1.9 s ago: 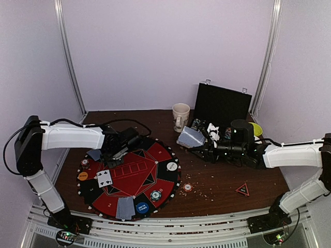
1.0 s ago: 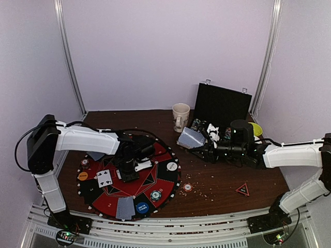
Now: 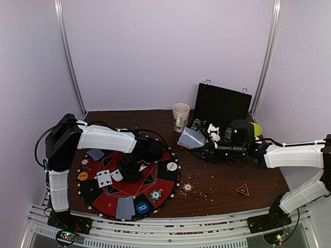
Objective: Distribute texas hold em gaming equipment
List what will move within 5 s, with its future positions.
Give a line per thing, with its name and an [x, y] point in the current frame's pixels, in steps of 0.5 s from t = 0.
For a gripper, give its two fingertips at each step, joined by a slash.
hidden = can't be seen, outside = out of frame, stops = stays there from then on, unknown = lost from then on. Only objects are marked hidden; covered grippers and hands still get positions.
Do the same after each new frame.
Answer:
two of clubs card: [119, 175] [111, 175] [120, 176] [121, 175] [122, 175] [121, 175] [119, 175] [117, 174] stops
left gripper: [123, 176]/[124, 174] [117, 177]/[117, 175] [123, 181]/[121, 176] [127, 177]/[124, 171] [130, 172]/[127, 166] [129, 175]/[124, 168] [127, 178]/[119, 169] [126, 174]/[118, 166] [141, 160]/[136, 154] [183, 131]/[186, 128] [185, 137]/[189, 134]

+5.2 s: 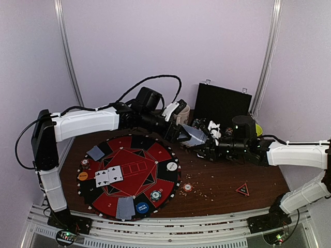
queen playing card: [193, 134] [193, 134] [193, 134] [193, 134] [180, 126] [152, 110] hidden hidden [125, 170] [122, 172] [121, 173]
left gripper: [186, 140]/[191, 137] [182, 128]/[184, 126] [182, 129]/[184, 128] [182, 130]/[184, 128] [170, 123]/[172, 121] [143, 107]/[144, 105] [122, 149]/[124, 148] [131, 169]/[132, 168] [127, 175]/[127, 173] [125, 177]/[125, 175] [124, 179]/[124, 175]

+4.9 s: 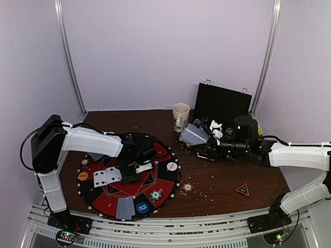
blue-backed playing card: [195, 134] [195, 134] [195, 134] [195, 134] [195, 135] [194, 135] [193, 135] [177, 139] [158, 144] [139, 149] [139, 165]
left gripper: [125, 178]/[125, 175] [124, 181]/[122, 174] [137, 161]/[131, 154] [184, 128]/[187, 122] [188, 141]/[193, 135] [187, 136]/[192, 132] [184, 130]/[186, 128] [169, 133]/[170, 131] [151, 139]/[152, 137] [133, 144]/[135, 142] [136, 159]/[138, 157]

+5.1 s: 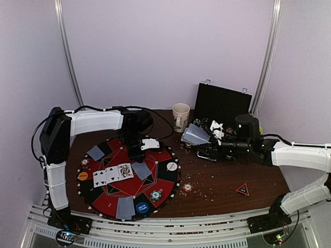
blue-backed playing card: [197, 134] [197, 134] [198, 134] [198, 134] [198, 134] [198, 134] [197, 135] [196, 136] [194, 134] [192, 132] [187, 128]
left gripper: [139, 163]/[140, 162] [138, 163]/[140, 161] [137, 165]/[138, 164] [136, 163]/[138, 162] [136, 163]/[138, 162] [141, 151]/[148, 150] [162, 126]/[170, 121] [186, 141]/[194, 135] [186, 134]/[190, 130] [187, 128]/[188, 126] [180, 123]/[181, 120]

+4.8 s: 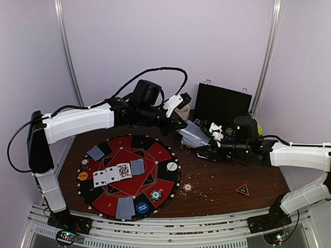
blue-backed playing card: [192, 131] [183, 124] [161, 144] [149, 159] [152, 164] [151, 161] stops
deck of blue-backed cards: [195, 138] [196, 137] [197, 136] [197, 136] [198, 136] [198, 136] [198, 136] [198, 136] [198, 137] [205, 158] [209, 177]
left gripper: [186, 127]/[187, 125] [174, 118]/[175, 116] [155, 138]/[157, 136] [145, 153]/[147, 152] [148, 158]/[150, 157] [147, 156]/[150, 155] [146, 156]/[150, 155] [146, 153]/[153, 152] [132, 138]/[139, 136] [120, 128]/[129, 121] [113, 122]/[122, 111]
right gripper: [192, 149]/[198, 145] [192, 148]/[198, 144] [193, 148]/[199, 144] [194, 147]/[199, 143] [194, 147]/[200, 143] [194, 147]/[200, 143] [194, 147]/[200, 143] [194, 147]/[200, 143] [194, 148]/[200, 144] [203, 168]/[207, 164] [211, 186]/[213, 182]

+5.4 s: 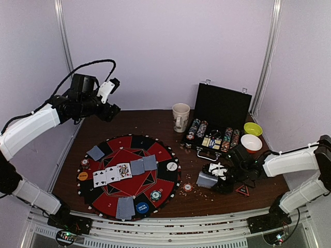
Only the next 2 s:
left gripper: [111, 121]/[121, 110] [107, 121]/[115, 109] [88, 124]/[88, 109] [88, 140]/[89, 126] [89, 156]/[89, 143]
right gripper: [210, 189]/[213, 184] [213, 180]/[216, 168] [225, 124]/[239, 110] [234, 134]/[243, 120] [243, 145]/[246, 132]

